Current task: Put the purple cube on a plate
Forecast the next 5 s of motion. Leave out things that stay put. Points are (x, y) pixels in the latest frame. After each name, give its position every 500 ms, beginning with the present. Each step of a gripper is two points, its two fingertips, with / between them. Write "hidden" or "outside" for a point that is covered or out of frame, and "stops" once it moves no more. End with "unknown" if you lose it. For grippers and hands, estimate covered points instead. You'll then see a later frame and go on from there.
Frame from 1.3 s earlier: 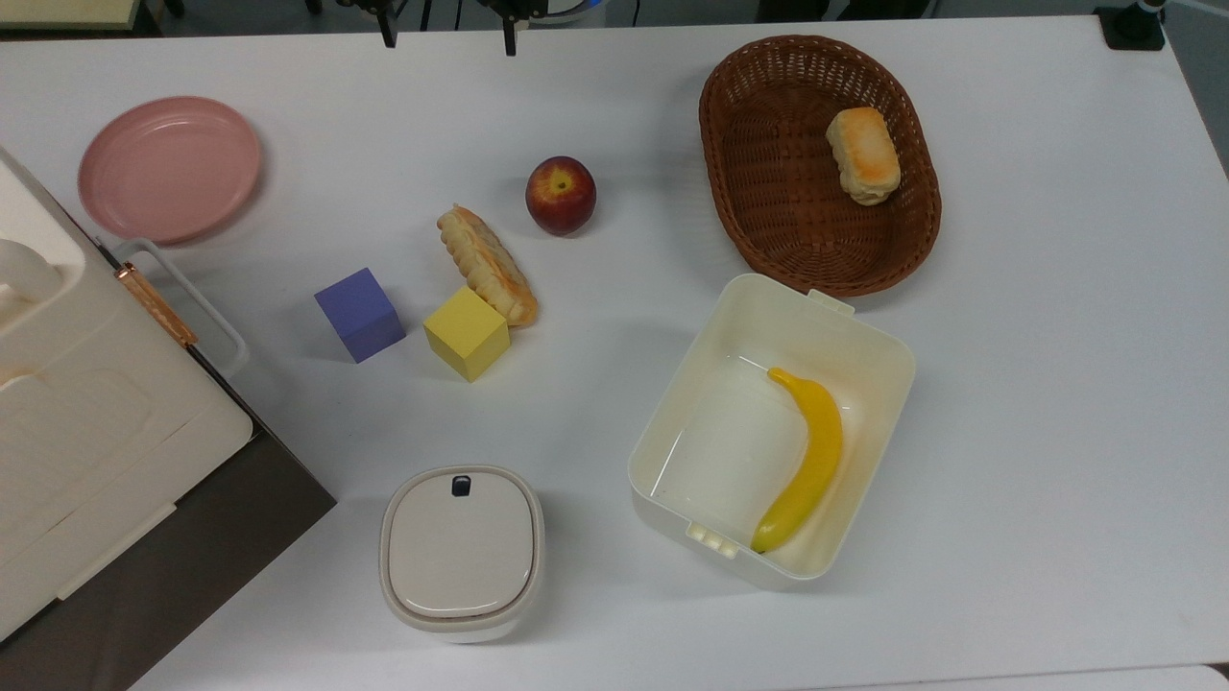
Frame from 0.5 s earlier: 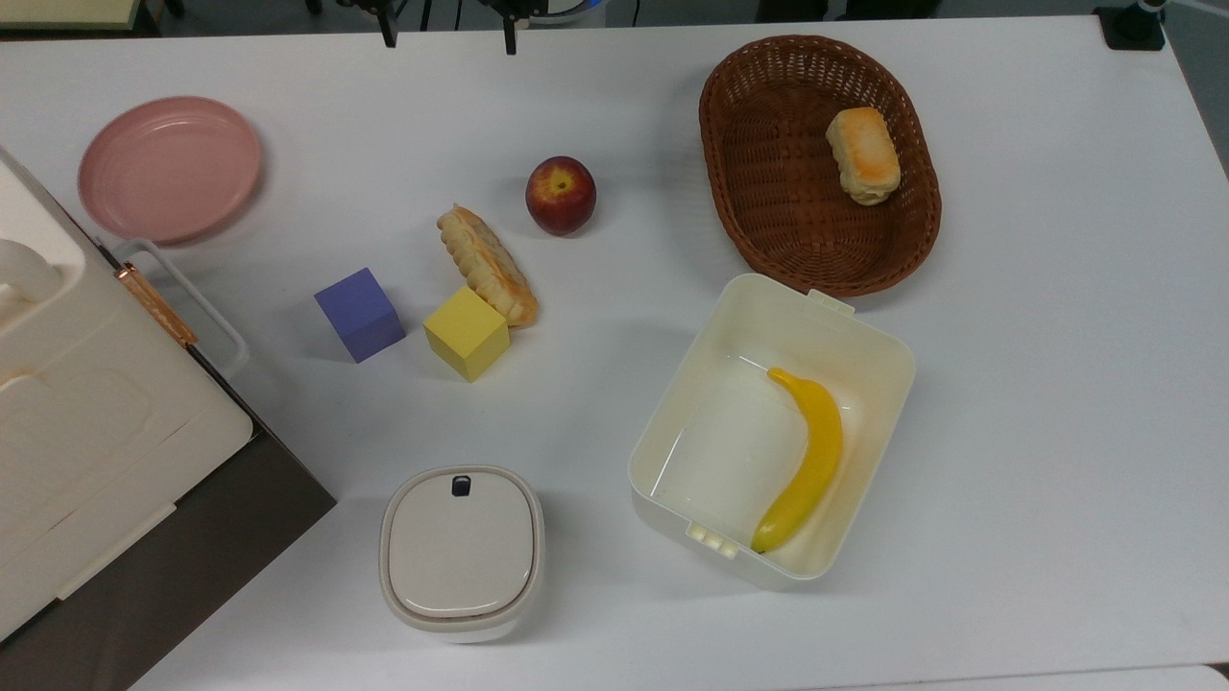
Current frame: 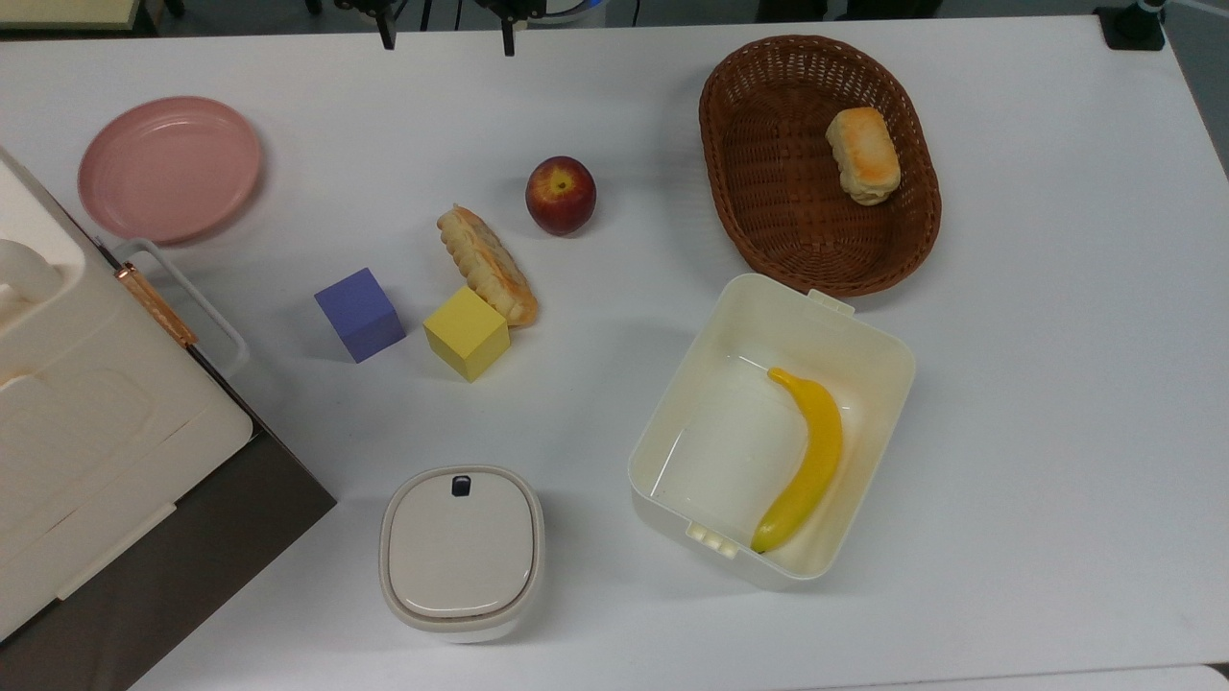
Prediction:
purple cube: (359, 315) (359, 315) (359, 315) (359, 315) (359, 315) (359, 315) (359, 315) (359, 317) (323, 278) (287, 209) (217, 156)
gripper: (395, 39)/(504, 45) (365, 66)/(473, 67) (354, 69)/(462, 65) (332, 67)/(441, 63) (297, 159)/(399, 148) (312, 246)/(402, 229) (304, 294)/(389, 278) (318, 319)/(391, 305) (314, 309)/(367, 300) (267, 207)/(321, 200) (189, 148)/(241, 143)

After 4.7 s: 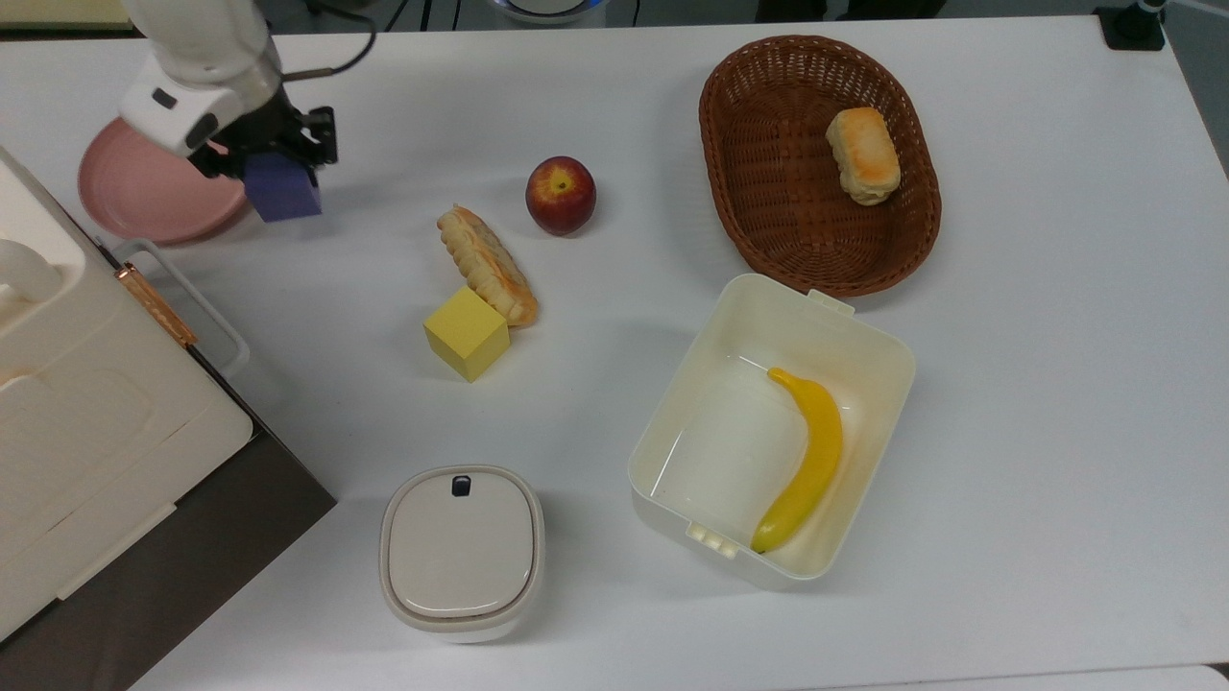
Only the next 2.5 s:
purple cube: (280, 182) (179, 140) (173, 157) stops
gripper: (257, 186)/(310, 180) (156, 143)/(209, 138) (133, 163)/(209, 156) (100, 126)/(189, 117) (260, 171)/(350, 166) (390, 108)/(490, 113)

